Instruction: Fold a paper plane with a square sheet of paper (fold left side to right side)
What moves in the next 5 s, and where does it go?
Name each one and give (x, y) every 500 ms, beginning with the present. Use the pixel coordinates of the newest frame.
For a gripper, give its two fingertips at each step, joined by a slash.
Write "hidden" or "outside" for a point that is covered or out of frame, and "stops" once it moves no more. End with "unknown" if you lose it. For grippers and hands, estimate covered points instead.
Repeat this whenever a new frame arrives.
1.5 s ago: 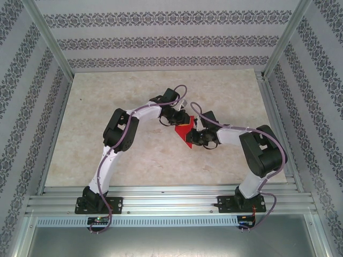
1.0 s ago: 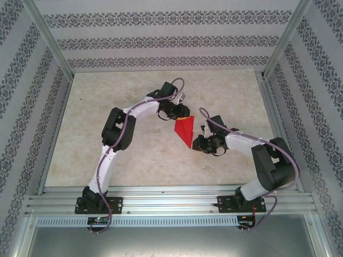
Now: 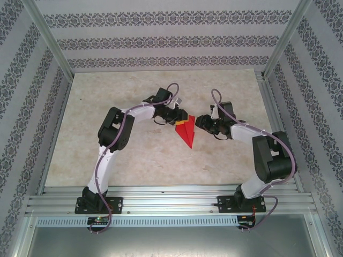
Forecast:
red folded paper: (185, 129) (189, 114) (192, 100) (193, 100) (192, 103) (188, 111) (184, 119) (182, 123) (183, 125) (184, 126) (184, 128)
robot's left gripper: (184, 123)/(188, 120) (188, 120)/(189, 120) (193, 90)/(193, 89) (193, 91)/(194, 91) (168, 90)/(173, 89) (130, 98)/(140, 95) (122, 110)/(133, 105) (162, 127)/(170, 123) (176, 122)/(179, 120) (179, 124)/(179, 123) (179, 125)/(179, 125)
robot's right gripper: (195, 123)/(200, 126) (197, 122)/(203, 127) (194, 110)/(200, 116) (188, 110)/(190, 111) (190, 113)/(190, 113) (193, 122)/(193, 122) (182, 134)/(190, 128) (190, 119)/(204, 118) (193, 120)/(202, 122) (191, 122)/(198, 124) (187, 121)/(192, 122)

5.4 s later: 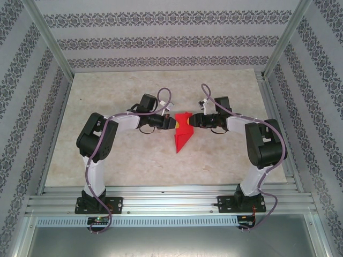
red folded paper: (183, 130) (182, 128) (182, 126) (181, 126) (181, 127) (180, 126) (179, 125) stops
robot's left gripper: (178, 126)/(178, 126) (170, 125)/(173, 125) (172, 124)/(178, 128) (174, 138)/(182, 143) (174, 137)/(180, 141) (176, 138)/(178, 139) (178, 137)/(178, 137) (174, 133)/(175, 133) stops
robot's right gripper: (187, 122)/(190, 122) (189, 122)/(189, 122) (190, 119)/(190, 119) (189, 121)/(189, 121) (189, 121)/(189, 121) (189, 122)/(190, 123) (201, 116)/(204, 119) (191, 122)/(195, 124) (180, 123)/(184, 126) (178, 121)/(182, 124) (177, 123)/(181, 126)

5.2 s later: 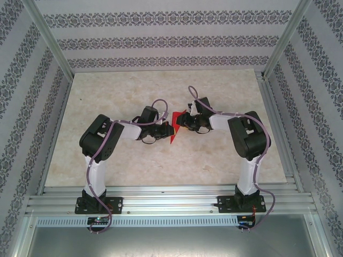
robot's left gripper: (175, 133)/(175, 133) (175, 133)/(177, 132) (167, 129)/(171, 127) (170, 123)/(173, 121) (172, 122)/(174, 121) (172, 123)/(174, 121) (174, 124)/(176, 123) stops

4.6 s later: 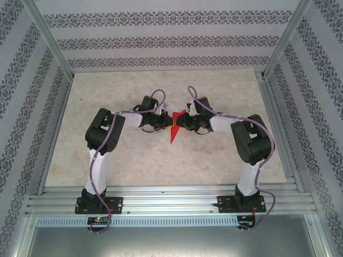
robot's left gripper: (174, 125)/(174, 125) (174, 125)/(174, 125) (174, 125)/(174, 125) (167, 127)/(169, 126) (168, 133)/(170, 132) (177, 133)/(178, 133) (173, 138)/(174, 138) (173, 139)/(175, 139) (175, 136)/(178, 135) (175, 135)/(178, 134) (174, 137)/(176, 137)

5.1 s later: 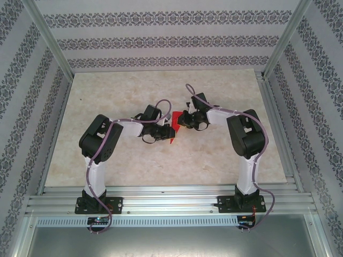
robot's right gripper: (178, 124)/(179, 125) (176, 130)/(177, 130) (175, 131)/(176, 131) (178, 126)/(179, 126) (180, 123)/(181, 123) (186, 115)/(187, 116) (188, 114)/(189, 114) (182, 116)/(182, 116) (188, 110)/(188, 110) (191, 109)/(192, 110) (176, 123)/(177, 124)

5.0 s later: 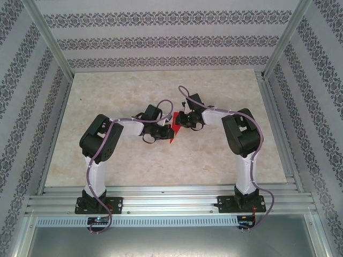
red folded paper: (177, 124) (175, 125) (175, 125) (175, 125) (175, 124) (175, 125) (177, 124) (176, 125) (182, 123) (191, 123) (191, 124)
robot's left gripper: (174, 138)/(174, 138) (172, 141)/(172, 141) (169, 146)/(169, 146) (164, 153)/(164, 153) (173, 136)/(174, 136) (171, 143)/(172, 143) (157, 129)/(162, 128) (143, 133)/(148, 131) (142, 132)/(148, 130) (143, 131)/(148, 129) (142, 129)/(149, 127)
robot's right gripper: (176, 123)/(177, 124) (175, 123)/(176, 124) (175, 125)/(176, 125) (175, 123)/(176, 123) (175, 122)/(176, 123) (176, 121)/(178, 122) (179, 113)/(188, 114) (173, 124)/(183, 123) (186, 122)/(186, 122) (196, 122)/(200, 123) (185, 127)/(193, 125)

